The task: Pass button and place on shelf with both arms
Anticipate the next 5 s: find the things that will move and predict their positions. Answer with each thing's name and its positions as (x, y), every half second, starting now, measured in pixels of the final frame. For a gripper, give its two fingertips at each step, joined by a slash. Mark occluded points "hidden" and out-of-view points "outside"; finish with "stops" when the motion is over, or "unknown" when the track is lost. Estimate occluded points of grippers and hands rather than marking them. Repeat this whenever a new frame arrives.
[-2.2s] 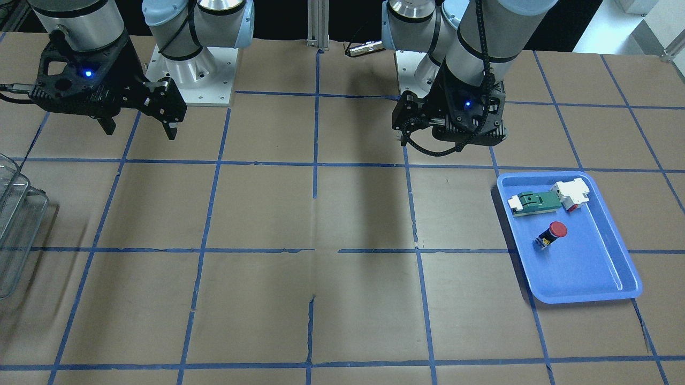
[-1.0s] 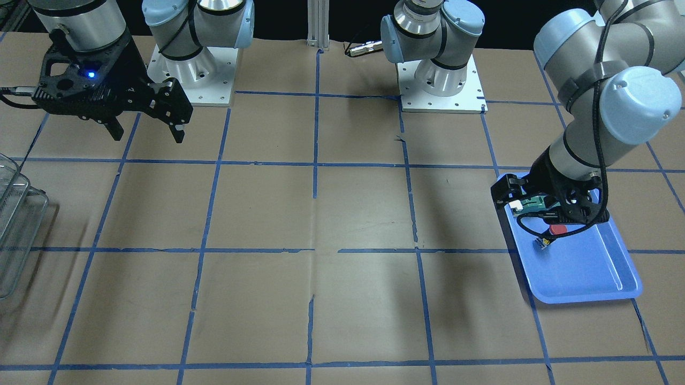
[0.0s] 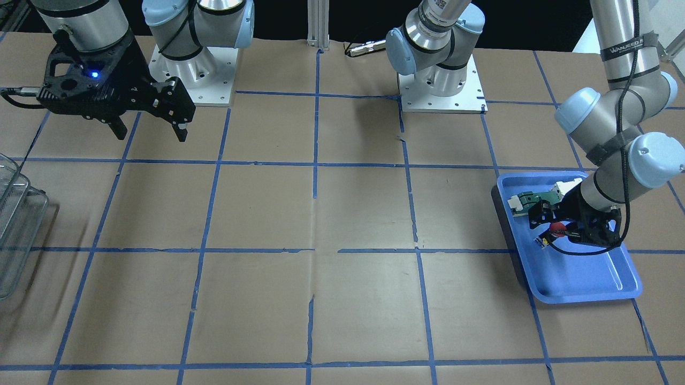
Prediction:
red push button: (551, 234) (535, 229) (518, 223) (484, 214) (392, 191) (300, 168) (257, 146) (230, 125) (222, 117) (214, 108) (205, 99)
robot's left gripper: (565, 230)/(531, 225) (557, 234)/(537, 231) (553, 230)/(536, 227) (489, 215)/(475, 213) (383, 203)/(373, 208) (303, 171)/(297, 181) (264, 131)/(257, 145) (240, 121)/(233, 137) (226, 112)/(217, 129) (219, 97)/(210, 114) (217, 94)/(208, 110)
robot's right gripper: (182, 137)/(126, 136) (182, 138)/(126, 136) (182, 138)/(126, 136) (174, 137)/(118, 134) (168, 136)/(110, 138) (147, 134)/(91, 150) (160, 114)/(108, 149) (189, 76)/(151, 122) (198, 73)/(162, 120) (199, 78)/(162, 126) (208, 83)/(174, 131)

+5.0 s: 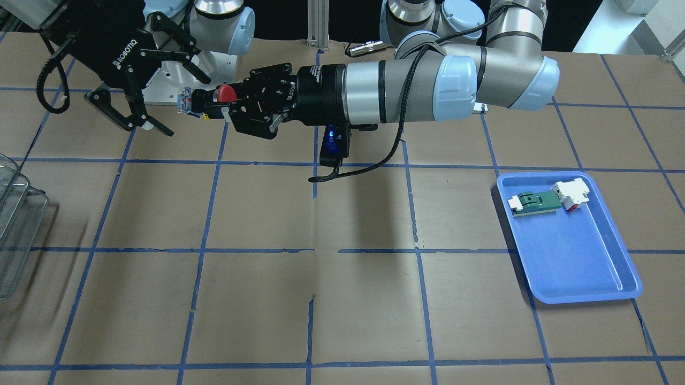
red push button: (205, 99) (205, 98) (205, 97) (188, 107) (154, 129) (121, 151) (104, 163) hidden hidden hidden hidden
robot's left gripper: (217, 94)/(208, 109) (216, 96)/(207, 112) (216, 92)/(207, 107) (216, 91)/(207, 106) (232, 89)/(212, 118) (264, 153)/(243, 174) (314, 186)/(281, 196) (382, 167)/(336, 165) (457, 150)/(407, 142) (476, 146)/(425, 137) (475, 146)/(424, 137)
robot's right gripper: (207, 84)/(173, 131) (217, 79)/(184, 127) (217, 88)/(190, 126) (213, 101)/(197, 124) (213, 103)/(198, 124) (179, 128)/(163, 147) (43, 184)/(21, 197) outside outside outside (10, 171)/outside

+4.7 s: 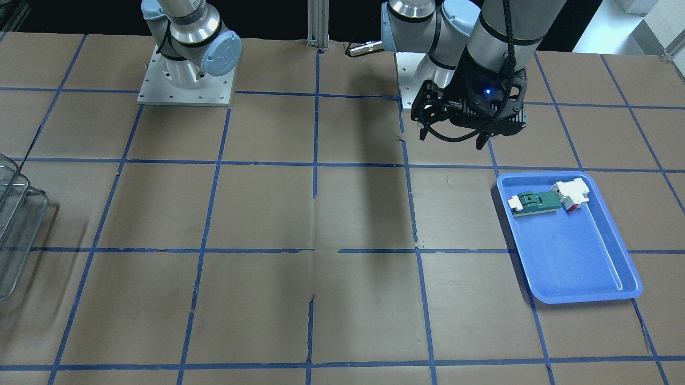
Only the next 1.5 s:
robot's right gripper: outside (66, 168)/(4, 174) (181, 150)/(126, 148) (192, 138)/(139, 132)

